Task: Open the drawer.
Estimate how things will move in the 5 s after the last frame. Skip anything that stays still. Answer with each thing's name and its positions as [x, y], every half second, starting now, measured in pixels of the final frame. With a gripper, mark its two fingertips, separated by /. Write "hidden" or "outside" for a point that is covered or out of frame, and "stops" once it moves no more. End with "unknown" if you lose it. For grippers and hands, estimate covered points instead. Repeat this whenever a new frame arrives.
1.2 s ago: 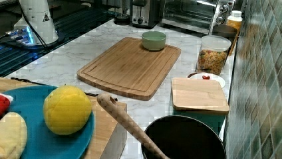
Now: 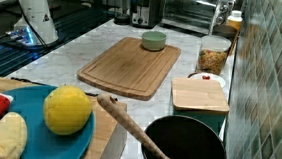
wooden drawer with black handle: [56, 97] [56, 97] [56, 97] [56, 97] [56, 97] [56, 97] [56, 97] [56, 97] [56, 97] [57, 96] [63, 90]
black robot gripper: outside outside outside [48, 68]/[75, 57] [66, 79]/[84, 67] [68, 85]/[85, 75] [60, 88]/[81, 81] [61, 92]/[82, 85] [59, 97]/[81, 90] [58, 100]/[81, 92] [67, 89]/[90, 82]

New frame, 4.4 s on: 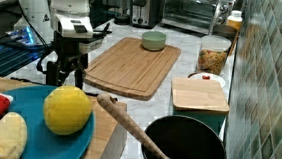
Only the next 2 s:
wooden drawer with black handle: [56, 97] [62, 91] [67, 86] [74, 80] [82, 74]
black robot gripper: [56, 102]/[79, 94] [65, 91]/[88, 84] [75, 80]/[97, 74] [87, 70]/[106, 65] [98, 61]/[115, 56]

